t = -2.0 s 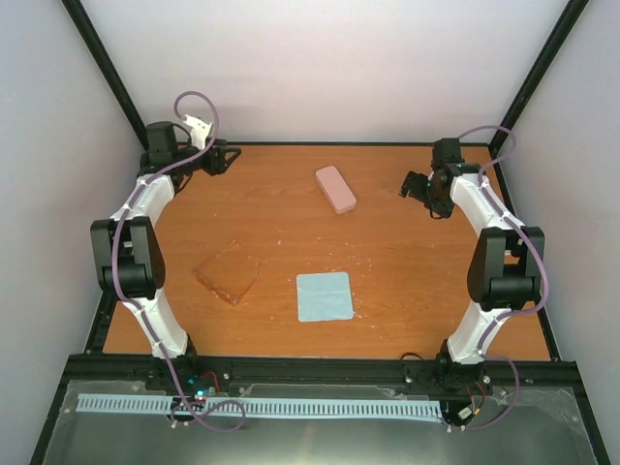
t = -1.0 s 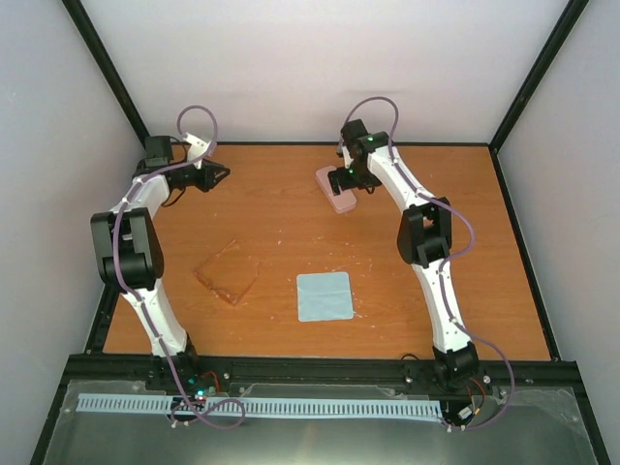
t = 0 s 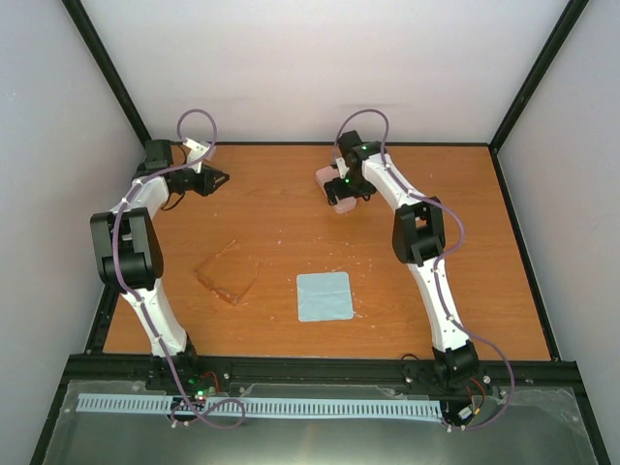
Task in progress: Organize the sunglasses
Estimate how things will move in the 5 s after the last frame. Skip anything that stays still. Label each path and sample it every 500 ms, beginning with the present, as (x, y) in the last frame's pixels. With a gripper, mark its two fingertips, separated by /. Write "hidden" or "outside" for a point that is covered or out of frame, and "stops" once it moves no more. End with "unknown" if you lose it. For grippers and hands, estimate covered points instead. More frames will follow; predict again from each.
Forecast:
pink glasses case: (335, 189) (337, 189) (327, 198) (301, 183) (292, 171) (288, 168) (289, 167) (294, 175) (305, 197) (305, 211) (302, 223)
robot's left gripper: (221, 174)/(227, 177) (221, 175)/(227, 178) (243, 167)/(247, 170) (269, 165)/(270, 167) (278, 166)/(278, 167) (282, 175)/(282, 175) (280, 178)/(280, 178) (279, 188)/(279, 188) (267, 184)/(272, 189) (248, 181)/(253, 186) (271, 190)/(273, 202)
robot's right gripper: (330, 204)/(357, 196) (333, 202)/(353, 196) (323, 210)/(342, 208) (303, 192)/(317, 195) (295, 182)/(308, 187) (290, 179)/(302, 184) (291, 177)/(304, 182) (292, 175)/(303, 181) (303, 192)/(314, 199) (316, 219)/(326, 226) (313, 224)/(320, 233)

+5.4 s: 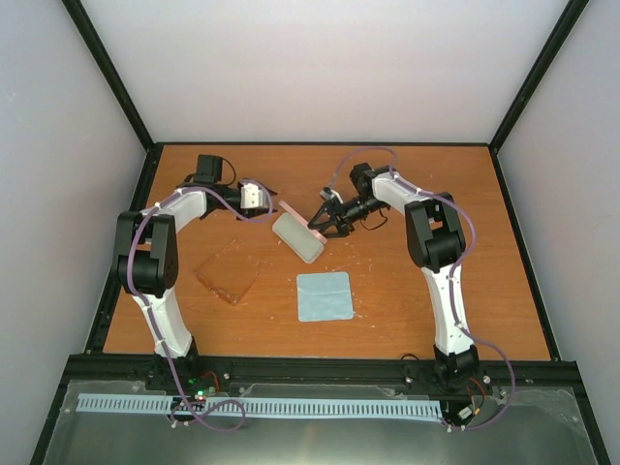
pink glasses case: (299, 232) (295, 233) (295, 231) (299, 225) (309, 215) (317, 211) (326, 217) stops
robot's left gripper: (277, 195)/(277, 210) (279, 197)/(277, 216) (284, 199)/(283, 206) (283, 203)/(283, 207) (286, 186)/(287, 189) (297, 191)/(298, 194) (308, 211)/(310, 214) (305, 202)/(307, 205) (306, 198)/(308, 203) (306, 192)/(311, 200) (302, 198)/(304, 204)
robot's right gripper: (309, 227)/(316, 236) (305, 229)/(312, 237) (303, 224)/(311, 231) (306, 216)/(318, 227) (368, 182)/(395, 191) (365, 187)/(393, 196) (368, 205)/(397, 214) (373, 203)/(402, 211) (371, 204)/(401, 213) (368, 204)/(397, 212) (366, 226)/(380, 227)

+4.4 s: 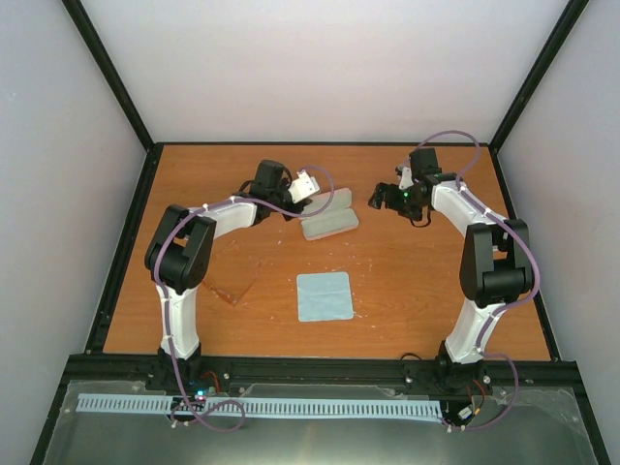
robot's left gripper: (307, 193)/(311, 202) (302, 191)/(305, 197) (298, 245)/(300, 252) (291, 258)/(294, 264) (292, 255)/(294, 260) (290, 255)/(293, 261) (291, 260)/(294, 265) (298, 268)/(301, 275) (299, 274)/(301, 281) (303, 275)/(305, 280) (305, 277)/(305, 277)
robot's right gripper: (369, 204)/(398, 212) (370, 218)/(383, 220) (338, 258)/(348, 256) (341, 272)/(352, 269) (341, 277)/(350, 274) (342, 277)/(344, 276) stops

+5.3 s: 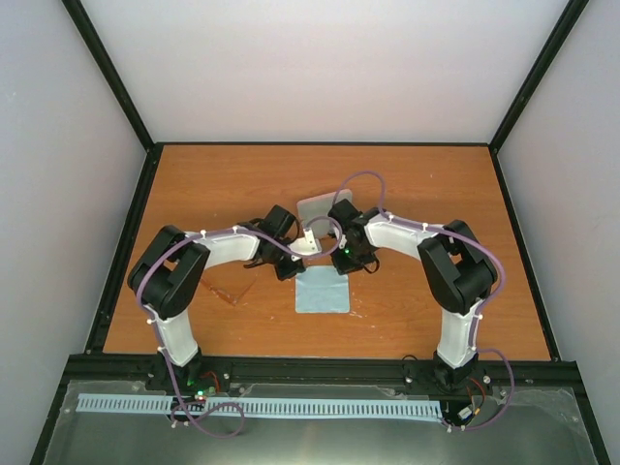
robot's left gripper: (304, 270)/(304, 270) (307, 259)/(307, 259) (303, 267)/(303, 267) (301, 272)/(302, 272) (304, 269)/(304, 269) (305, 266)/(305, 266) (302, 273)/(302, 273) (304, 277)/(304, 279) (303, 284)/(304, 286) (301, 286)/(302, 292) (303, 271)/(305, 276)
robot's right gripper: (343, 271)/(344, 270) (345, 262)/(345, 262) (345, 268)/(346, 268) (342, 276)/(343, 276) (346, 268)/(346, 268) (345, 262)/(346, 262) (344, 270)/(345, 270) (341, 277)/(342, 277) (339, 286)/(341, 285) (339, 293)/(350, 290) (345, 287)/(358, 284)

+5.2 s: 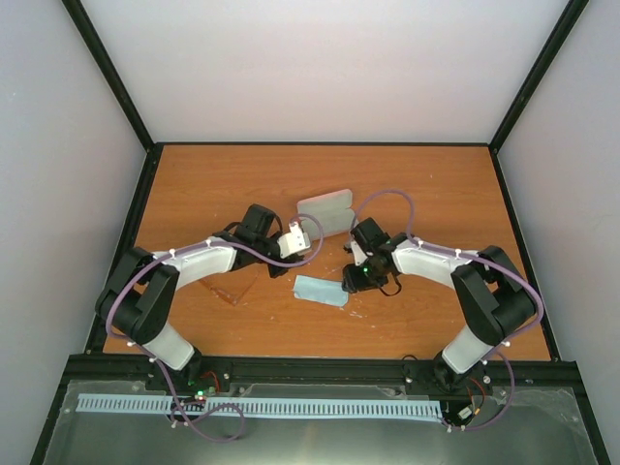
robot's left gripper: (303, 258)/(304, 263) (301, 259)/(302, 264) (300, 263)/(302, 268) (301, 268)/(302, 274) (301, 275)/(302, 281) (302, 274)/(302, 280) (300, 268)/(302, 283) (302, 264)/(304, 278) (301, 266)/(303, 278) (303, 270)/(303, 272) (302, 272)/(302, 273)

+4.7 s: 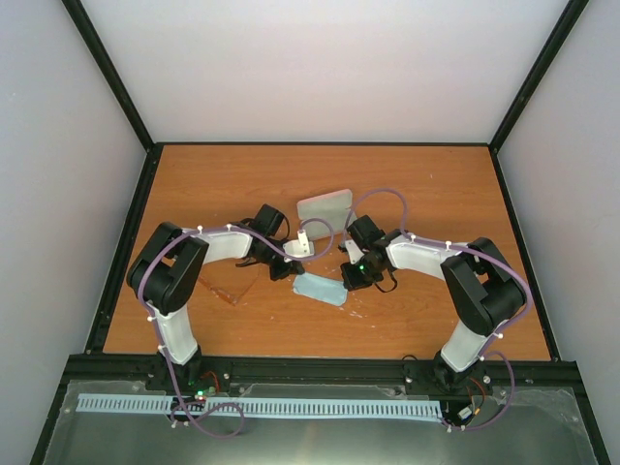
light blue cleaning cloth: (320, 289) (322, 286) (323, 274) (329, 259) (330, 246) (329, 233) (330, 229) stops
robot's left gripper: (303, 272)/(303, 272) (302, 269)/(302, 269) (306, 259)/(306, 259) (309, 250)/(309, 250) (308, 233)/(308, 233) (308, 223)/(308, 223) (309, 221)/(309, 221) (309, 219)/(309, 219) (308, 219)/(308, 219) (307, 218)/(308, 221) (305, 214)/(309, 223)
robot's right gripper: (346, 286)/(346, 286) (348, 282)/(348, 282) (350, 271)/(350, 271) (352, 249)/(353, 249) (349, 233)/(349, 233) (351, 221)/(352, 221) (351, 216)/(352, 215) (350, 214)/(350, 214) (347, 212)/(348, 212) (343, 212)/(349, 211) (340, 213)/(354, 210)

